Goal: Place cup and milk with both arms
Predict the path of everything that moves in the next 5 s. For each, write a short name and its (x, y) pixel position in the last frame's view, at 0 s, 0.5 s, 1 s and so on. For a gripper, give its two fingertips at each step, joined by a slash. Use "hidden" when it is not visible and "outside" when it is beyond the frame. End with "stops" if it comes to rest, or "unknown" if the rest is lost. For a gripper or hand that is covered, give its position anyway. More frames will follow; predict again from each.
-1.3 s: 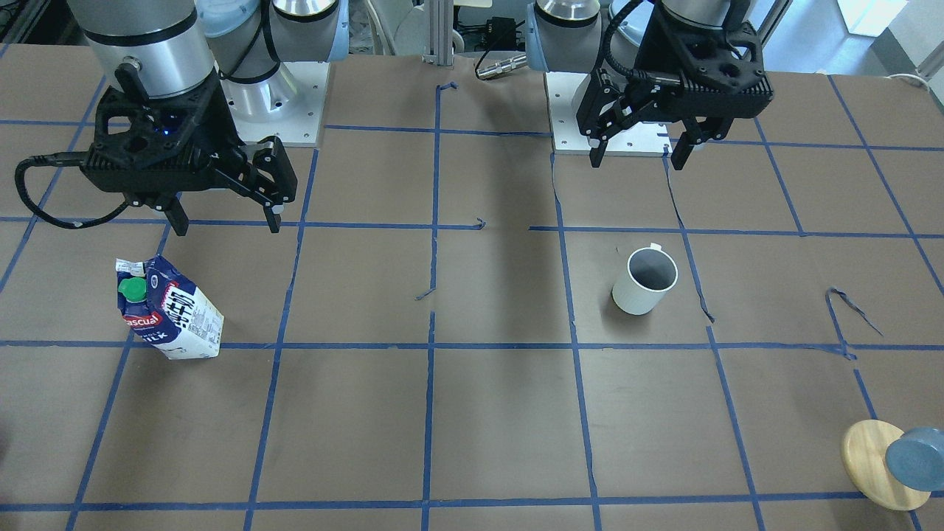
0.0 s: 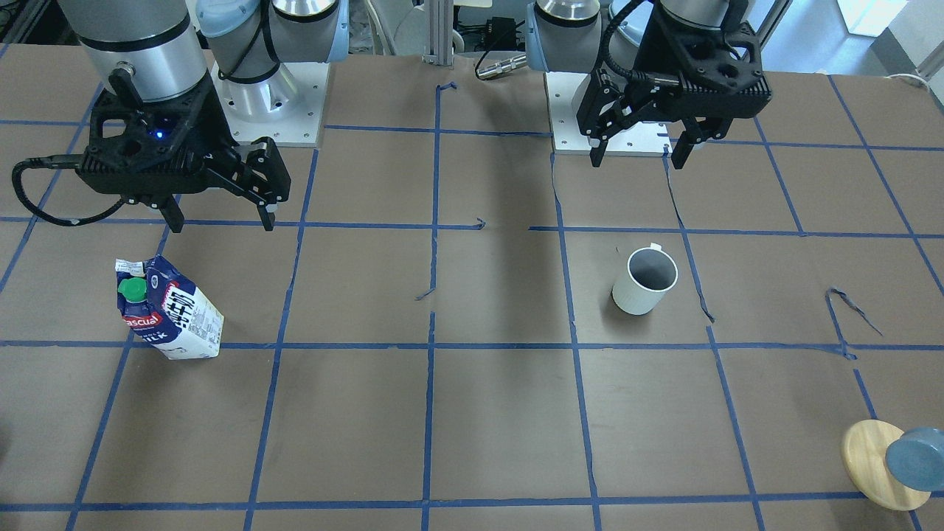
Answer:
blue and white milk carton: (170, 311) (170, 311) (170, 311) (170, 311) (170, 311) (169, 311) (165, 311) (161, 311) (166, 325) (180, 349) (221, 397)
white mug: (645, 280) (645, 280) (645, 280) (643, 285) (642, 289) (624, 306) (541, 373) (458, 440) (437, 463) (423, 478) (423, 478)
robot's left gripper: (672, 166)/(598, 165) (677, 179)/(607, 182) (656, 233)/(598, 234) (647, 266)/(597, 264) (627, 274)/(612, 273) (611, 291)/(608, 291) (517, 343)/(514, 343) (437, 420)/(434, 420) (408, 464)/(405, 463) (434, 453)/(390, 450) (482, 400)/(411, 394)
robot's right gripper: (269, 225)/(187, 227) (266, 228)/(183, 229) (216, 242)/(133, 244) (172, 279)/(95, 283) (179, 301)/(109, 307) (183, 301)/(119, 307) (176, 301)/(129, 305) (159, 294)/(136, 297) (142, 297)/(123, 299) (169, 323)/(150, 326) (222, 376)/(202, 378)

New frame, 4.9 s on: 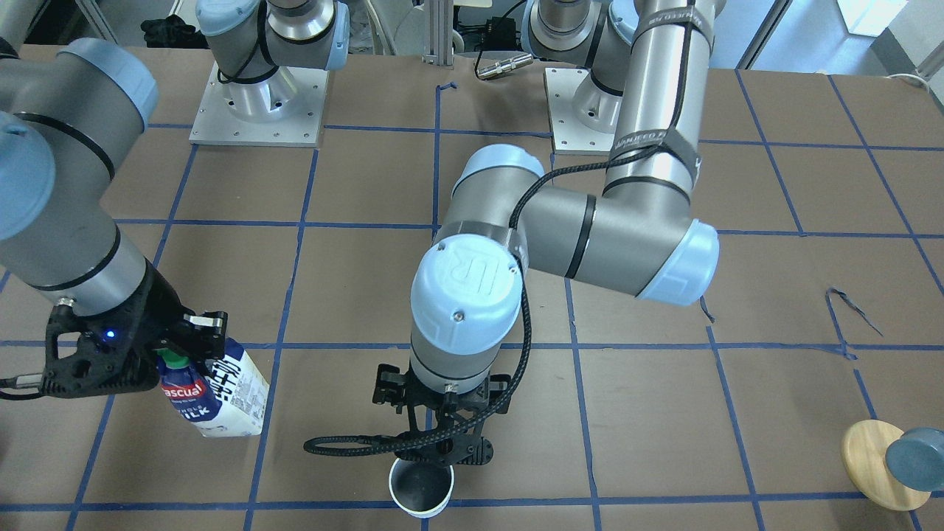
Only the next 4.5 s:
blue and white milk carton: (212, 389) (273, 443) (306, 458) (336, 468) (356, 475) stops
robot's left gripper: (473, 411)/(404, 406) (559, 302)/(488, 291) (615, 208)/(546, 194) (648, 187)/(577, 174) (676, 199)/(601, 192) stops
robot's right gripper: (213, 367)/(194, 369) (273, 425)/(253, 426) (322, 451)/(303, 451) (345, 466)/(326, 467) (362, 460)/(344, 461) (373, 456)/(335, 460) (364, 460)/(289, 461) (240, 373)/(154, 376) (229, 240)/(147, 242) (250, 235)/(167, 238)

